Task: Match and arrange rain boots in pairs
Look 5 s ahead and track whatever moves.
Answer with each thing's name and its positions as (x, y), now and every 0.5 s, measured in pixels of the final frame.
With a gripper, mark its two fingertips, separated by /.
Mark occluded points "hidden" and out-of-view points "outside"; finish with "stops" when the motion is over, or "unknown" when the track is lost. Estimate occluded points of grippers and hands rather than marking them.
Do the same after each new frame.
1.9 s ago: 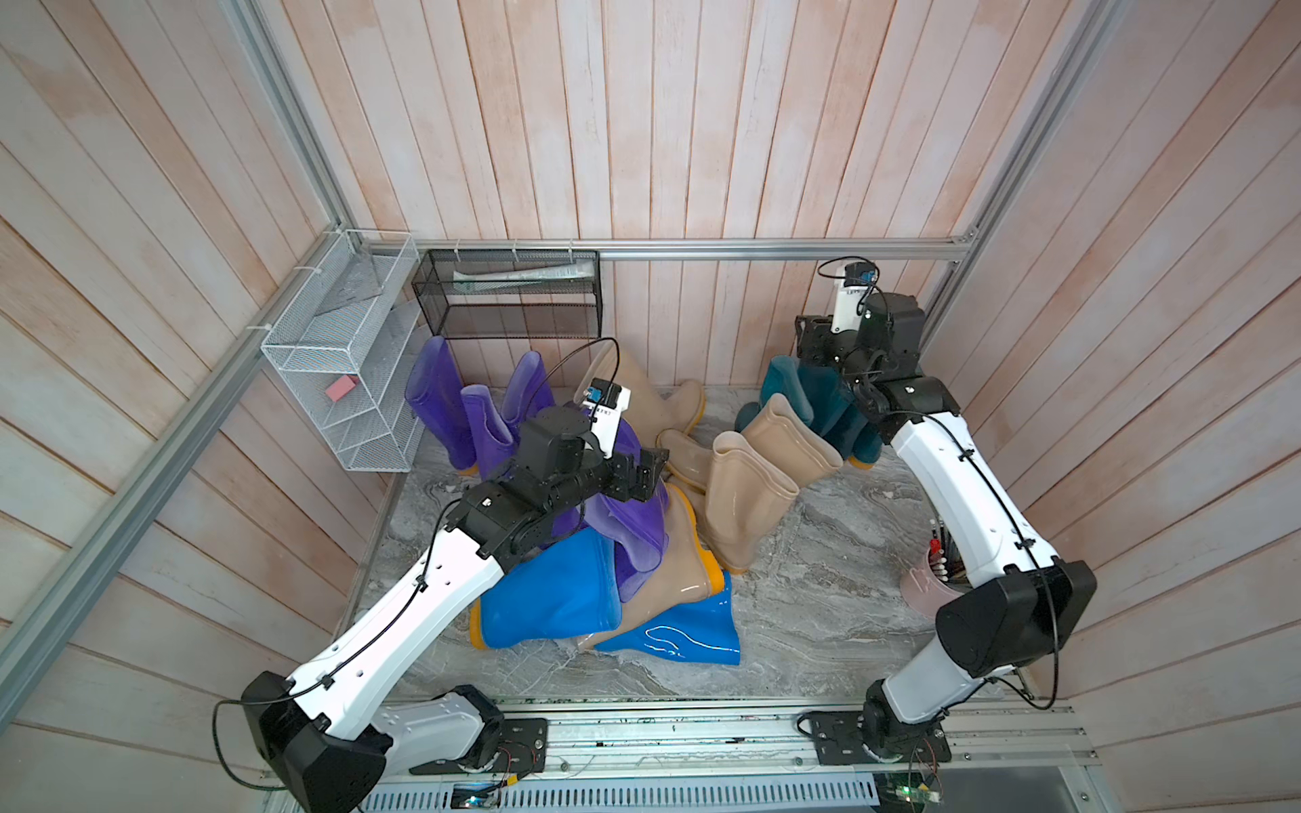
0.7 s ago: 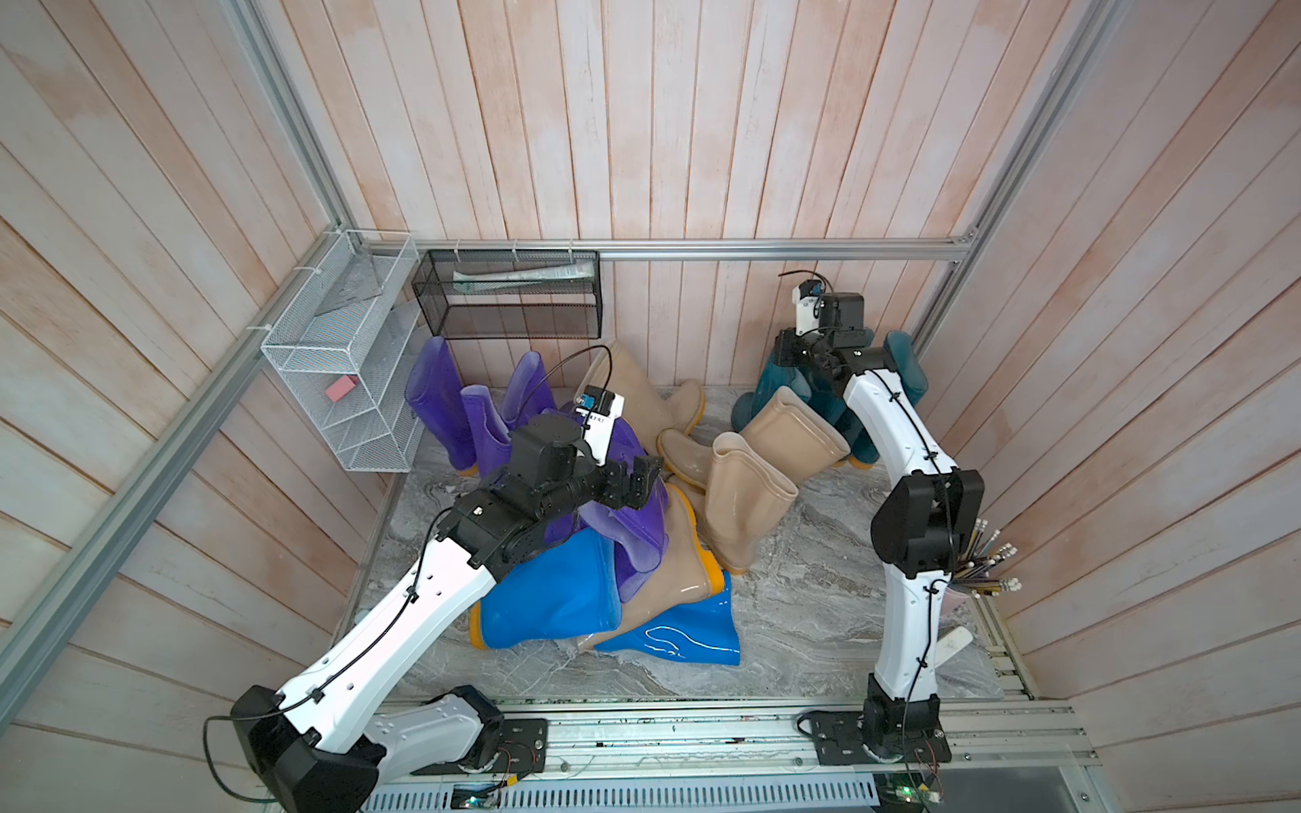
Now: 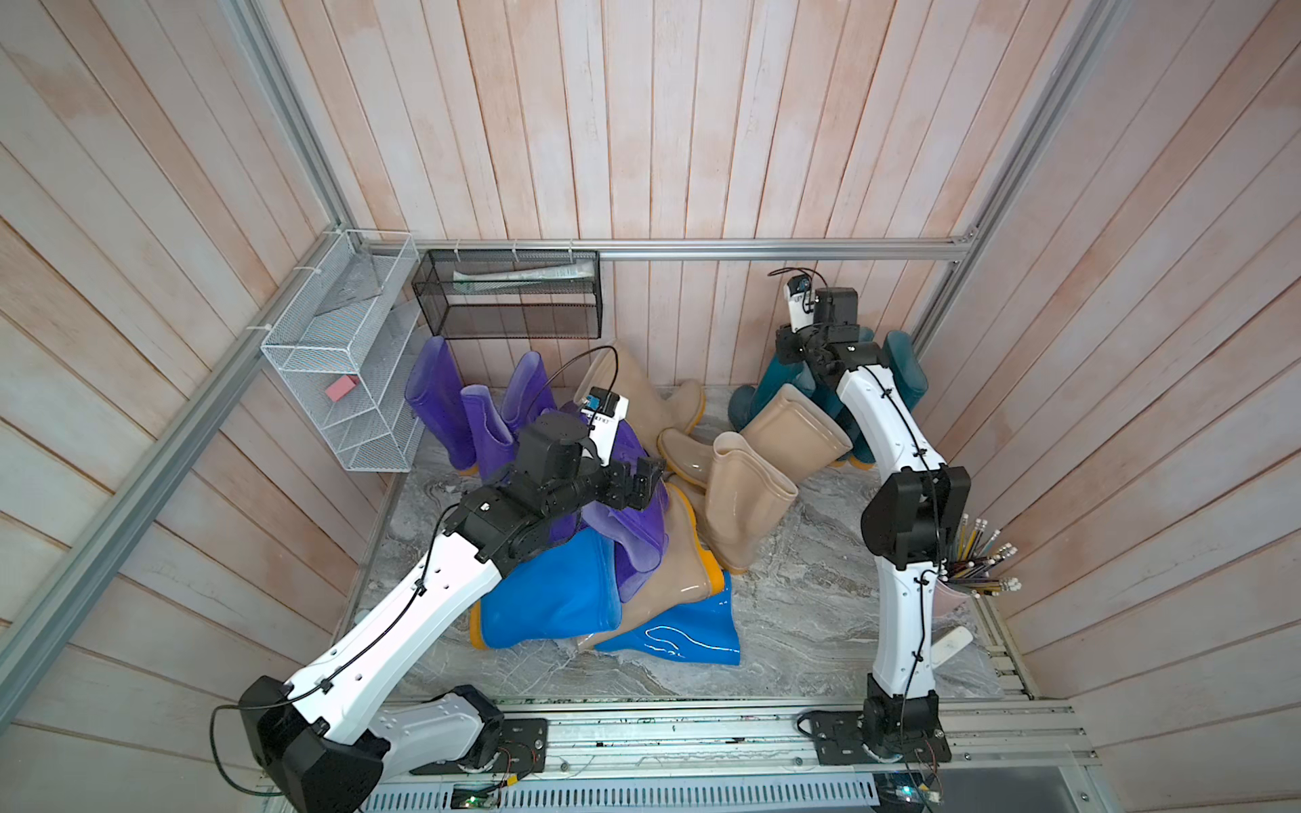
beige rain boot: (768, 441) (768, 441) (768, 441) (768, 441) (766, 440) (760, 437) (766, 441) (815, 480) (834, 473) (857, 480) (842, 492)
robot's right gripper: (777, 334)/(790, 331) (779, 321)/(811, 315) (810, 353)/(852, 351) (818, 453)/(861, 456) (809, 452)/(840, 460) (794, 454)/(795, 454) (792, 440)/(792, 440) (836, 457)/(837, 458) (854, 455)/(856, 455) (877, 458)/(879, 459) (867, 459)/(891, 465)

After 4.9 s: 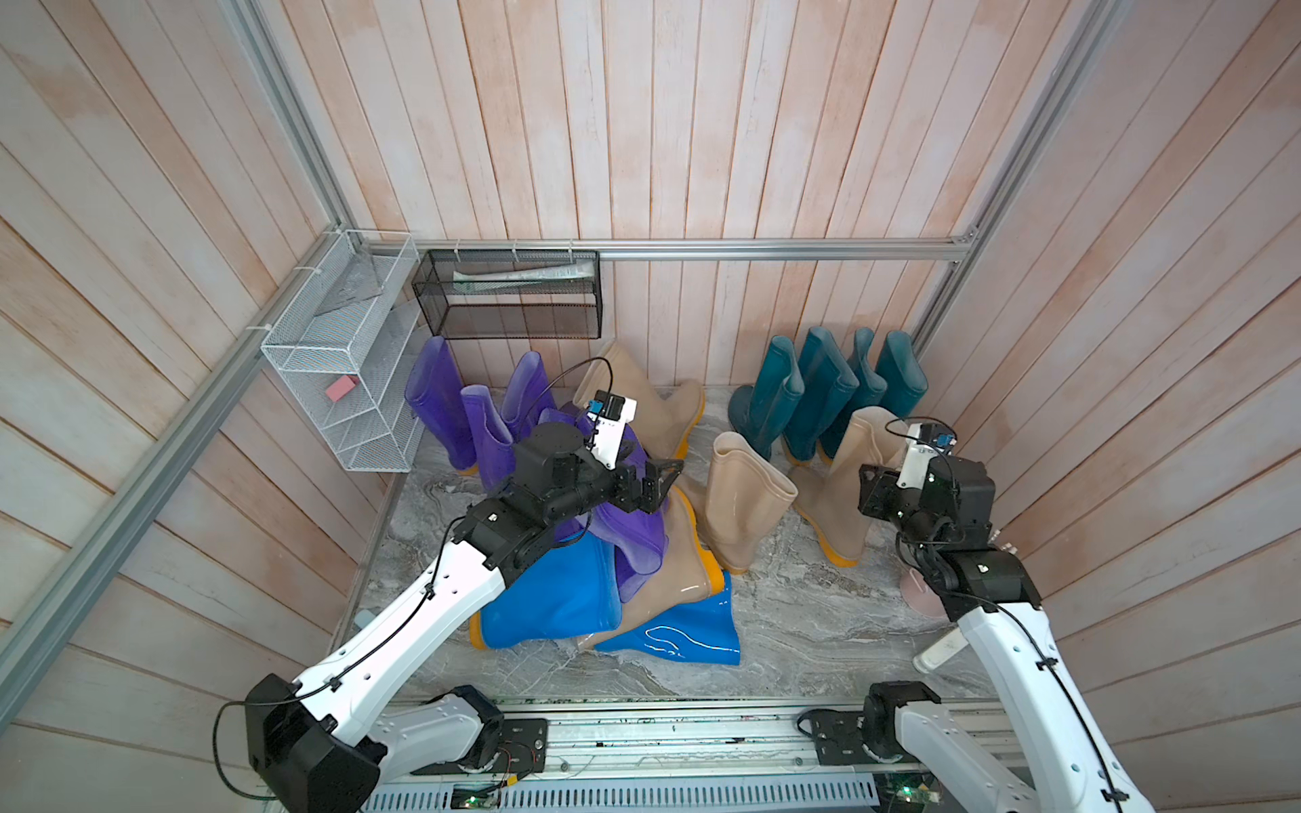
beige rain boot: (740, 500) (740, 500) (738, 501) (740, 504) (768, 509) (773, 507) (774, 506) (751, 502) (738, 494) stops
robot's left gripper: (637, 446)/(682, 465) (636, 446)/(681, 466) (602, 441)/(646, 448) (583, 451)/(624, 456) (621, 440)/(654, 446) (658, 445)/(689, 453) (655, 445)/(687, 453) (603, 422)/(639, 426) (596, 426)/(633, 426) (599, 419)/(636, 418) (601, 416)/(638, 414)
robot's right gripper: (863, 468)/(881, 472) (864, 443)/(893, 448) (739, 457)/(778, 440) (741, 472)/(748, 468) (793, 473)/(795, 473) (815, 465)/(817, 465) (790, 471)/(792, 471) (767, 469)/(769, 468) (746, 461)/(747, 461) (745, 461)/(748, 461) (746, 453)/(765, 450)

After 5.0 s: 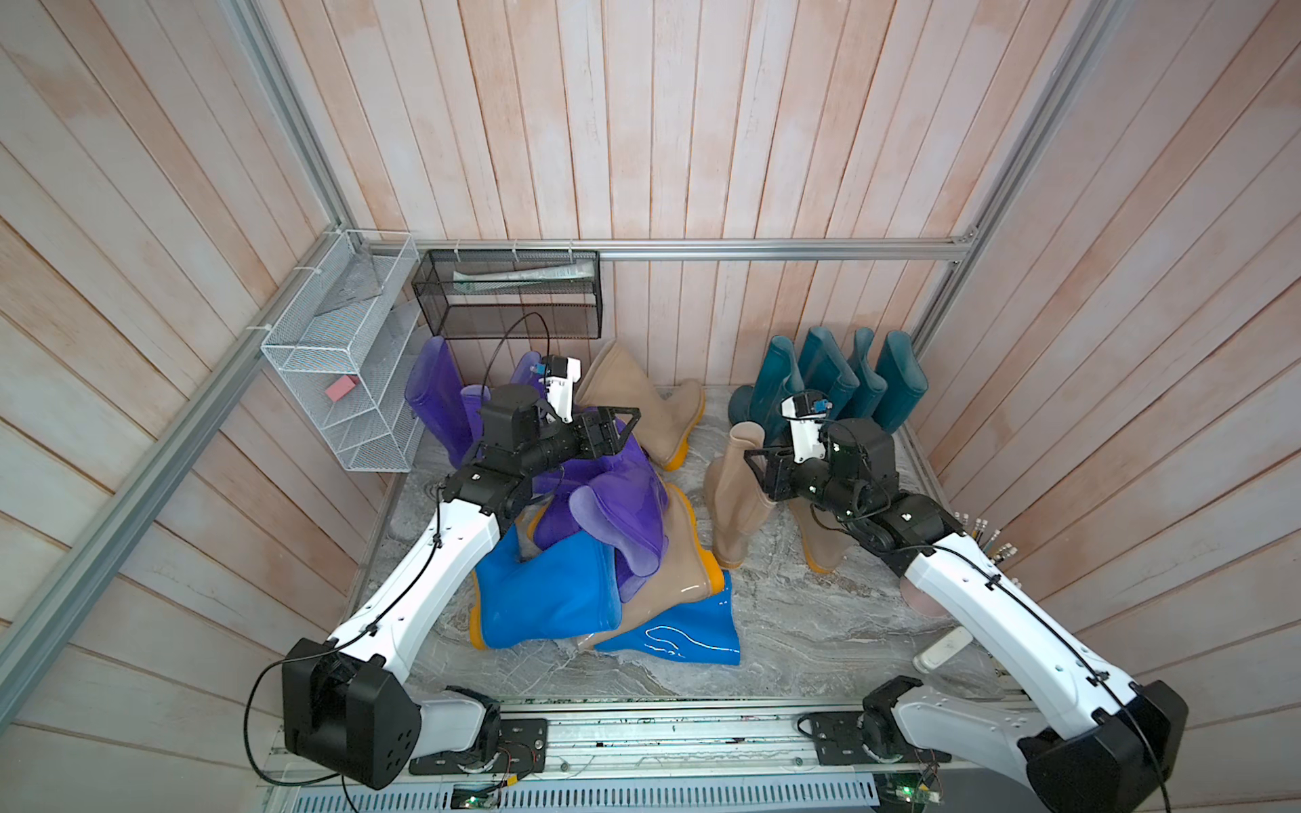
beige rain boot: (838, 502) (838, 502) (838, 502) (838, 502) (864, 463) (901, 393) (890, 351) (838, 344) (762, 422) (747, 483) (738, 488)
beige rain boot: (738, 494) (738, 494) (739, 494) (742, 493) (756, 497) (789, 518) (814, 536) stops
robot's left gripper: (601, 416)/(638, 414) (599, 423)/(635, 423) (704, 450)/(749, 473) (734, 492)/(772, 509) (761, 499)/(762, 500) (799, 533)/(800, 534) (849, 538)/(850, 539) (778, 491)/(819, 534) (580, 408)/(631, 418) (584, 431)/(631, 441) (580, 436)/(621, 442)
robot's right gripper: (746, 453)/(765, 450) (754, 480)/(784, 473) (862, 456)/(921, 467) (871, 475)/(872, 475) (897, 435)/(900, 435) (951, 351)/(954, 352) (937, 283)/(940, 283) (874, 264)/(877, 264) (800, 375)/(803, 375) (766, 445)/(768, 445) (758, 447)/(780, 447)

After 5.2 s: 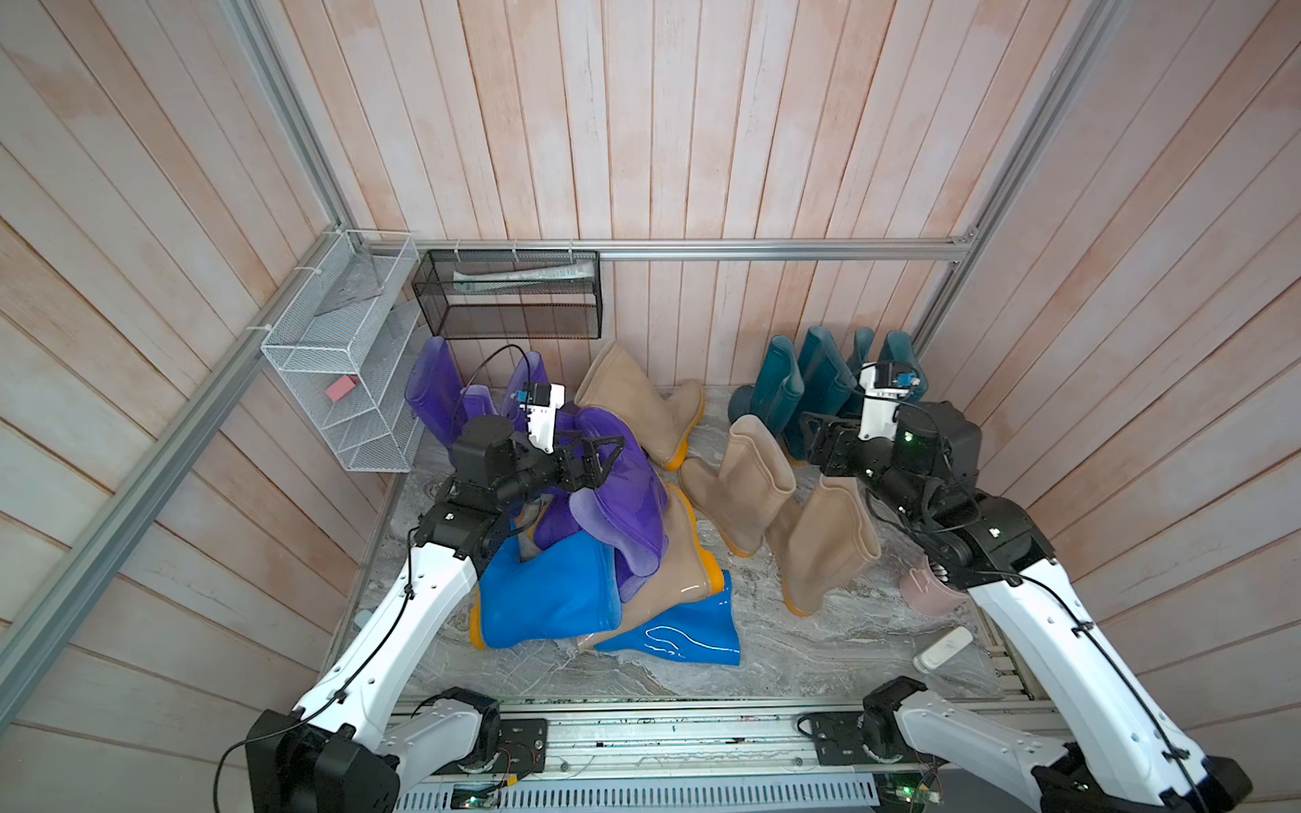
beige rain boot: (742, 488) (742, 488) (742, 488) (742, 488) (742, 488) (742, 488) (742, 488) (759, 502) (785, 515) (790, 518) (791, 525)
beige rain boot: (823, 541) (821, 543) (831, 538) (844, 524) (851, 513) stops
robot's right gripper: (804, 417)/(843, 418) (826, 489)/(828, 489) (853, 481)/(854, 481) (868, 471)/(870, 471) (857, 455)/(859, 454) (823, 414)/(859, 409) (730, 463)/(763, 449) (782, 475)/(784, 474) (815, 477)/(817, 477) (831, 477)/(833, 477) (811, 461)/(836, 458)

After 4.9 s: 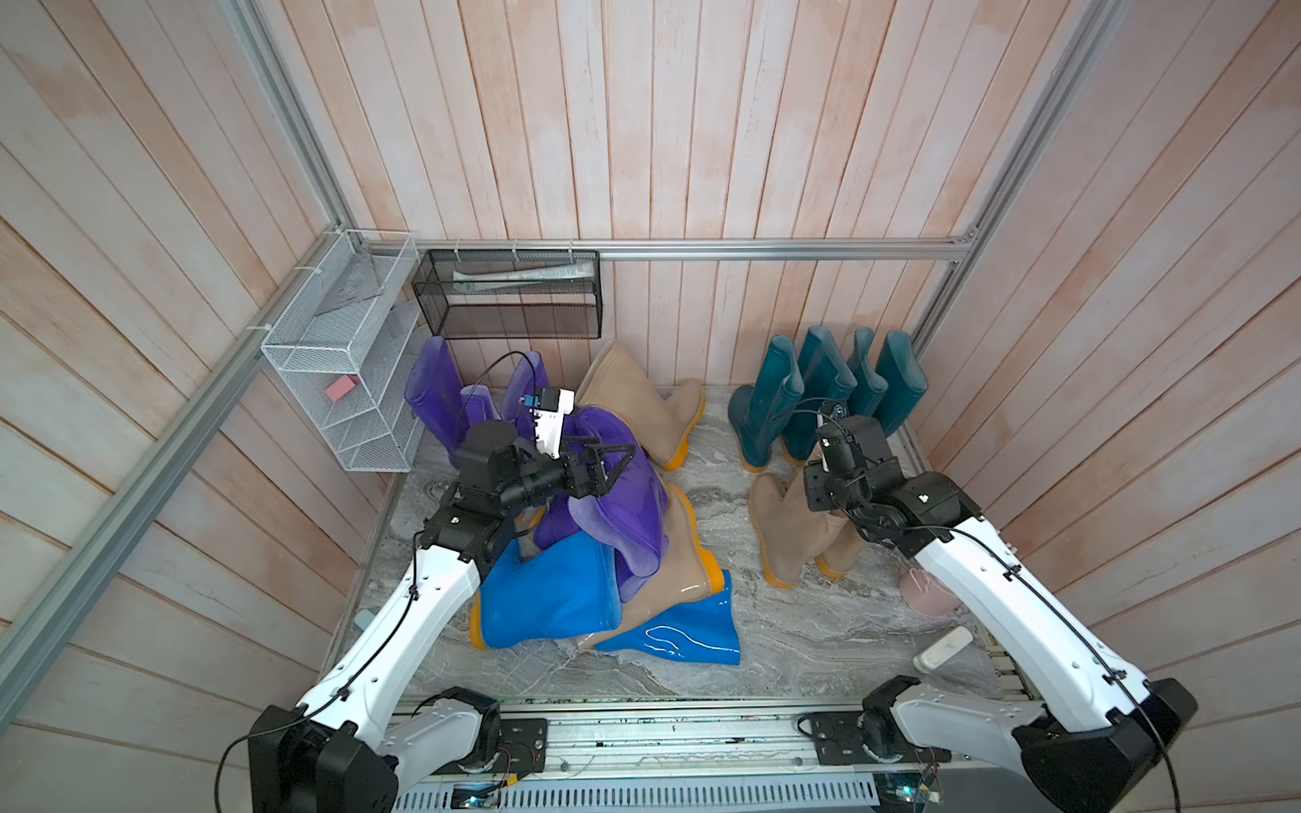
beige rain boot: (795, 520) (777, 545) (779, 535) (782, 529) (785, 524) (785, 524) (786, 523) (795, 519) (806, 520) stops
robot's left gripper: (599, 442)/(634, 450) (576, 436)/(618, 438) (576, 432)/(617, 434) (581, 435)/(621, 437) (589, 447)/(627, 448) (609, 451)/(646, 456) (612, 451)/(650, 459) (611, 453)/(649, 461) (611, 452)/(649, 461) (611, 452)/(649, 461) (586, 384)/(631, 382)
robot's right gripper: (816, 471)/(839, 468) (781, 427)/(781, 427) (784, 416)/(785, 416) (774, 455)/(775, 455) (769, 471)/(805, 462) (795, 445)/(838, 442) (784, 489)/(817, 490) (834, 482)/(836, 482) (837, 477)/(840, 477) (824, 464)/(846, 461) (794, 410)/(822, 407)

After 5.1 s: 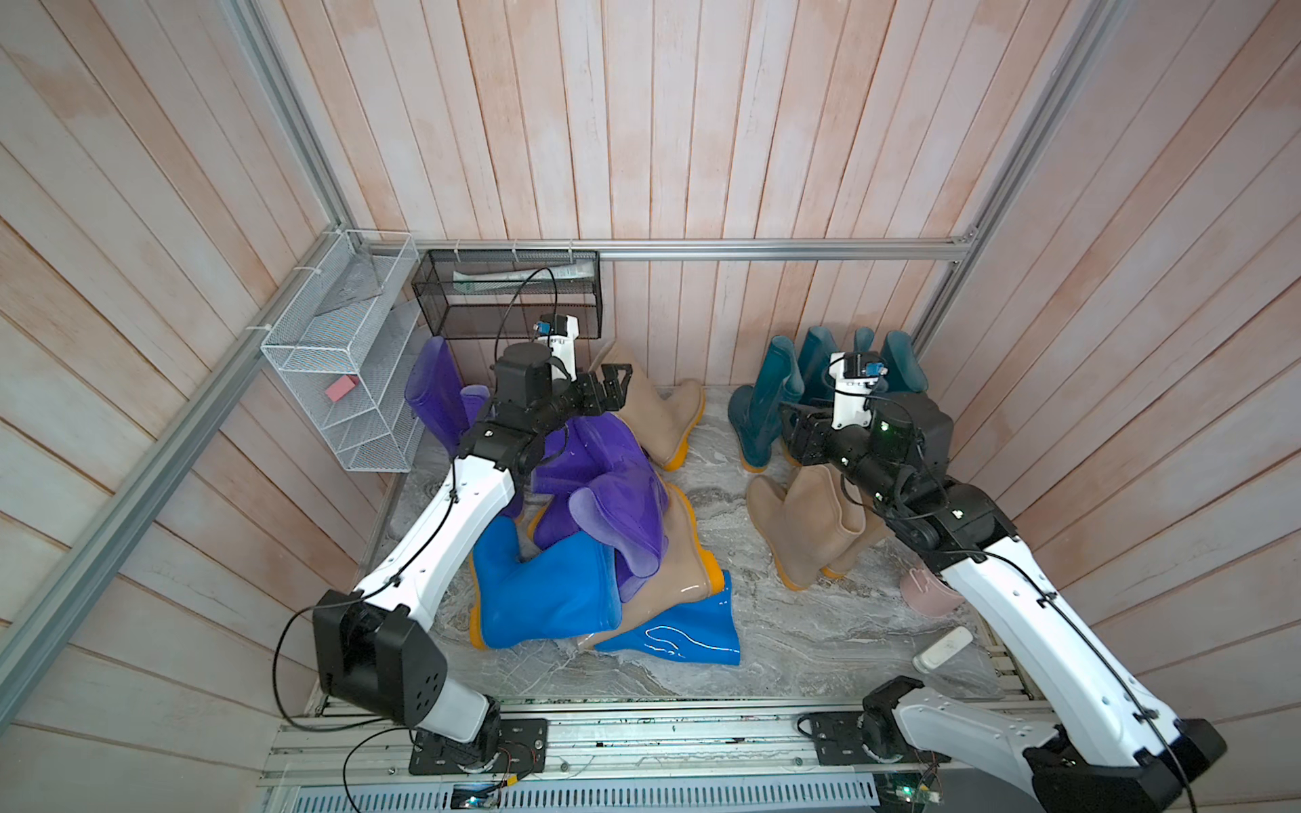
beige rain boot: (642, 404) (644, 404) (656, 402) (669, 401) (664, 406) (672, 414) (689, 396) (687, 404) stops
robot's left gripper: (583, 371)/(630, 369) (586, 391)/(616, 391) (636, 379)/(637, 379) (665, 375)/(682, 375) (618, 402)/(640, 403) (603, 455)/(628, 451) (600, 452)/(626, 449) (599, 451)/(624, 449) (599, 451)/(624, 449) (586, 429)/(615, 428) (569, 460)/(597, 456)
robot's right gripper: (780, 405)/(809, 403) (761, 404)/(797, 401) (766, 407)/(801, 404) (736, 404)/(771, 403) (668, 373)/(707, 375) (659, 374)/(674, 375) (708, 361)/(710, 361) (704, 370)/(706, 370) (697, 375)/(698, 375) (707, 359)/(728, 354) (677, 590)/(692, 570)

